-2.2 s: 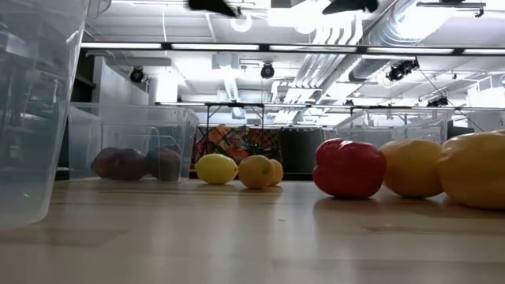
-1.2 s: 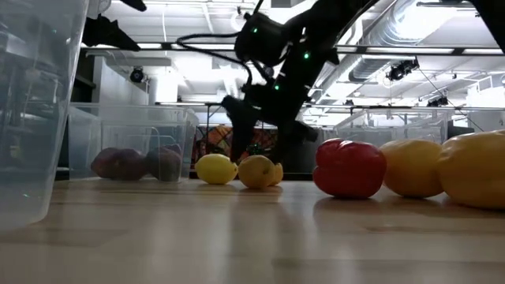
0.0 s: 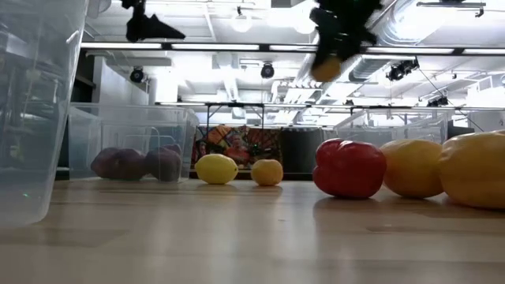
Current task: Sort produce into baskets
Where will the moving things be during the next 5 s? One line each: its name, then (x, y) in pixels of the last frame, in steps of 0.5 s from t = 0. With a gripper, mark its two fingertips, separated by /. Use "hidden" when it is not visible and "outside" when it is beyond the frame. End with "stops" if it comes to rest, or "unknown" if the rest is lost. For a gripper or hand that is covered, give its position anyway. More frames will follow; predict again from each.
dark yellow lemon: (326, 67) (380, 91) (385, 94) hidden hidden hidden hidden hidden hidden hidden hidden
small orange: (267, 172) (267, 172) (267, 172) (267, 172) (267, 172) (267, 172) (269, 172) (283, 156) (334, 89) (389, 94) (392, 87)
robot's left gripper: (185, 24)/outside (194, 26)/outside (197, 21)/outside outside outside outside outside outside outside stops
robot's right gripper: (319, 69)/(331, 71) (388, 95)/(408, 101) (372, 90)/(392, 97) (350, 60)/(376, 78) (276, 63)/(300, 91) (247, 137)/(282, 149) (252, 172)/(289, 181) (261, 164)/(282, 167) (333, 77)/(349, 76) (379, 95)/(398, 92) (381, 92)/(400, 90)

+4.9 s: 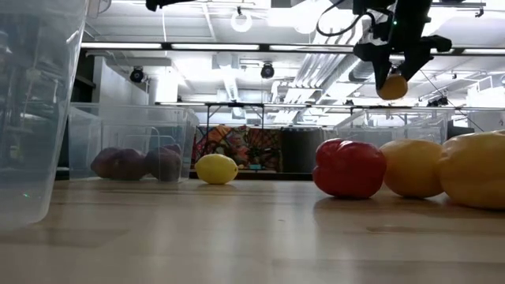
small orange: (392, 87) hidden hidden hidden hidden (376, 171) stops
large yellow-orange citrus fruit: (413, 168) (413, 168) (413, 168) (409, 161) (392, 128) (383, 74) (391, 79) (392, 87) (389, 89) (387, 125) (382, 157)
robot's left gripper: outside outside outside outside outside outside outside outside outside outside (201, 27)/outside
robot's right gripper: (380, 89)/(398, 86) (371, 91)/(400, 88) (362, 77)/(394, 92) (395, 143)/(433, 148) (398, 182)/(435, 179) (363, 67)/(386, 72) (381, 94)/(407, 91) (379, 99)/(405, 95) (378, 100)/(403, 97) (372, 101)/(403, 98) (371, 89)/(401, 91)

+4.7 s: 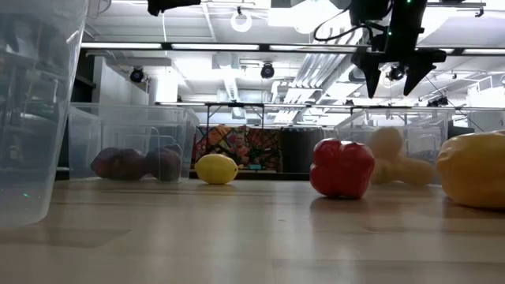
large yellow-orange citrus fruit: (386, 144) (379, 166) (374, 166) stops
bright yellow lemon: (216, 169) (216, 169) (216, 169) (216, 169) (220, 164) (269, 94) (332, 62) (358, 78) (367, 90) (370, 106) (383, 144)
robot's left gripper: outside (210, 60)/(220, 42) (224, 122)/(223, 126) (224, 150)/(218, 163) (222, 161)/(214, 174) (279, 79)/(285, 75) (342, 39)/(354, 27) (363, 59)/(379, 50) (368, 79)/(386, 70) (362, 84)/(384, 74) (338, 64)/(360, 51)
robot's right gripper: (372, 98)/(403, 95) (363, 84)/(393, 88) (355, 78)/(384, 85) (350, 73)/(379, 81) (349, 72)/(378, 80) (361, 48)/(389, 60) (370, 24)/(396, 42) (355, 32)/(382, 48) (359, 25)/(386, 42) stops

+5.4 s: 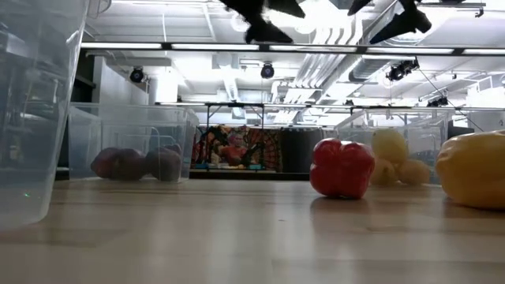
yellow bell pepper: (477, 170) (477, 170) (478, 170) (463, 151) (390, 60) hidden hidden hidden hidden hidden hidden
robot's left gripper: (292, 29)/(306, 5) outside outside outside outside outside outside outside outside outside outside
robot's right gripper: (349, 19)/(369, 43) (411, 48)/(444, 90) (457, 122)/outside (467, 184)/outside (443, 104)/(478, 102) outside outside outside outside outside outside/(257, 26)

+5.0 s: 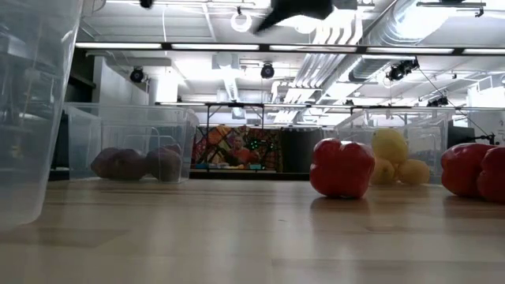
red bell pepper: (342, 169) (342, 169) (359, 168) (358, 169) hidden hidden hidden hidden hidden (16, 150) (15, 150)
clear plastic bin: (30, 109) (30, 109) (30, 109) (30, 109) (30, 109) (30, 109) (39, 110) (47, 112) stops
robot's left gripper: outside (208, 18)/outside (207, 18)/outside outside outside outside outside outside outside outside outside
robot's right gripper: outside/(257, 26) (319, 102)/(380, 116) (331, 170)/(388, 179) (331, 176)/(377, 182) outside/(226, 21) outside outside outside outside outside (424, 91)/(488, 93)

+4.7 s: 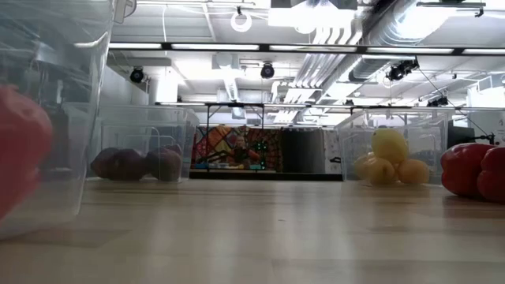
red bell pepper: (471, 170) (471, 170) (471, 170) (471, 170) (456, 157) (419, 122) (330, 61) (231, 1) hidden hidden hidden
robot's right gripper: (314, 17)/(354, 34) (429, 97)/(493, 99) (447, 112)/outside (449, 132)/outside (450, 171)/outside (441, 174)/(484, 179) (316, 23)/(334, 51) outside outside outside outside

